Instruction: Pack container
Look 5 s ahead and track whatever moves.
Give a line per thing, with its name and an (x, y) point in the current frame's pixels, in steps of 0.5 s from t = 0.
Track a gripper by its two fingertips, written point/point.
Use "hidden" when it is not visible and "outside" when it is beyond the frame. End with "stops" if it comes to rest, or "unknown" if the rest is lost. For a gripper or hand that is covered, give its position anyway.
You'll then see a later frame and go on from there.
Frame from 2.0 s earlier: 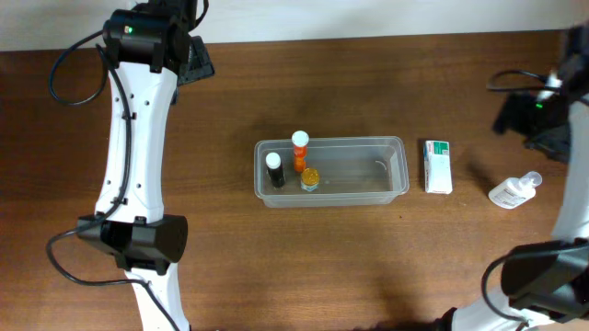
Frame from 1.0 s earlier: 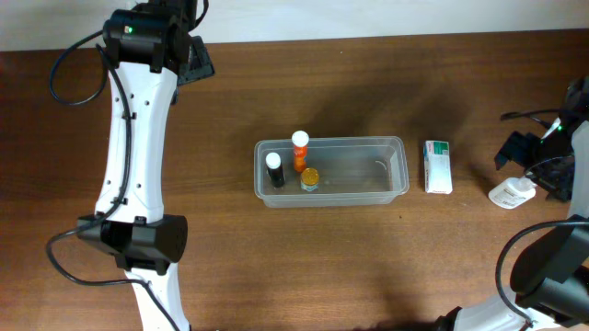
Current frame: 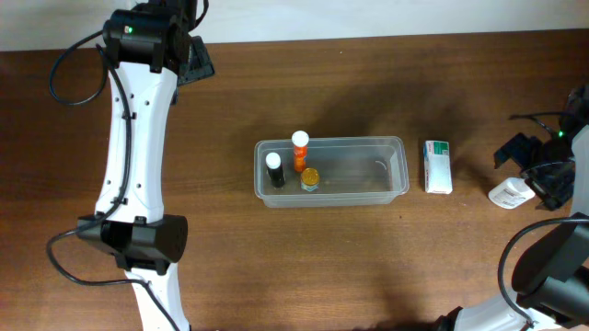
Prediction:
white squeeze bottle: (514, 190) (514, 190) (514, 190) (514, 190) (514, 190) (513, 190) (513, 190) (518, 175) (479, 130) (402, 113) (346, 145)
robot's right gripper: (498, 168)/(532, 203) (505, 165)/(526, 207) (524, 161)/(535, 204) (524, 168)/(522, 209) (525, 166)/(521, 202) (521, 174)/(518, 203) (520, 185)/(519, 194) (524, 170)/(529, 179) (486, 103)/(496, 108) (388, 99)/(400, 99) (329, 139)/(340, 136)

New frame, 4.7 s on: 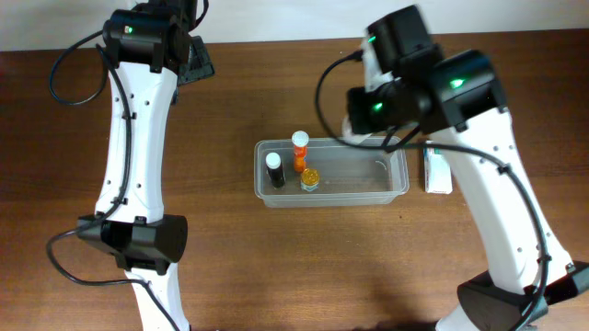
white squeeze bottle: (361, 126) (336, 157) (315, 182) hidden hidden hidden (300, 188) (298, 188) stops
robot's right gripper: (351, 117)/(363, 115) (315, 154)/(326, 150) (301, 174)/(310, 168) (295, 170)/(304, 162) (295, 177)/(302, 169) (292, 183)/(298, 175) (290, 187)/(296, 179) (287, 185)/(292, 177) stops

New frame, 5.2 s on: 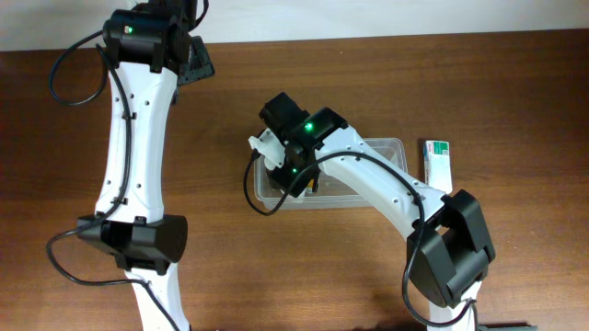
white squeeze bottle: (294, 189) (294, 189) (294, 192) (294, 194) (295, 201) (294, 199) stops
white and green box: (437, 166) (437, 166) (437, 166) (437, 166) (437, 166) (437, 166) (437, 166) (437, 166) (437, 166) (442, 158) (452, 135)
robot's right gripper: (284, 187)/(290, 179) (284, 187)/(290, 179) (285, 190)/(291, 182) (282, 196)/(294, 180) (284, 204)/(301, 181) (276, 187)/(294, 162) (283, 162)/(309, 140) (421, 110)/(466, 110) (431, 149)/(470, 152) (425, 177)/(451, 177) (432, 180)/(446, 180)

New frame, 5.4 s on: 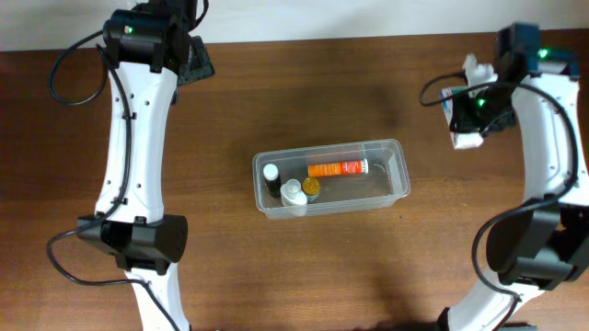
white and green box: (461, 118) (424, 131) (386, 150) (363, 177) (364, 188) stops
robot's right gripper: (451, 128)/(465, 127) (381, 144)/(388, 135) (367, 170)/(369, 158) (372, 173)/(374, 154) (366, 172)/(371, 156) (350, 182)/(350, 182) (358, 194)/(358, 194) (363, 187)/(363, 187) (364, 186)/(365, 186) (414, 141)/(414, 141) outside

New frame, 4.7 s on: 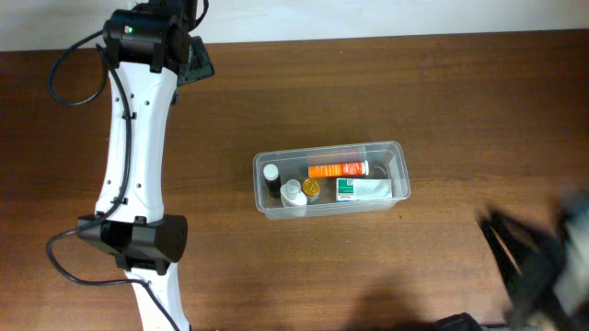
robot's left gripper: (140, 82)/(191, 67) (140, 82)/(191, 67) (140, 82)/(191, 67) (140, 82)/(191, 67) (140, 82)/(191, 67) (140, 82)/(191, 67) (140, 82)/(191, 67) (140, 82)/(191, 67) (141, 81)/(192, 66) (138, 74)/(205, 56) (70, 118)/(148, 94)
robot's right gripper: (478, 213)/(479, 212) outside outside (401, 244)/(450, 214) (364, 230)/(403, 200) (370, 222)/(412, 200) (412, 201)/(462, 199) (416, 200)/(467, 201) stops

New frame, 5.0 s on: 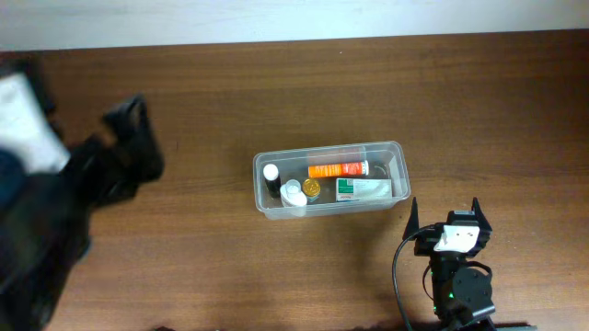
robot's left gripper: (70, 118)/(148, 94) (46, 239)/(110, 212) (112, 220)/(156, 203) (145, 200)/(193, 198) (143, 206)/(194, 203) (138, 215)/(189, 209) stops

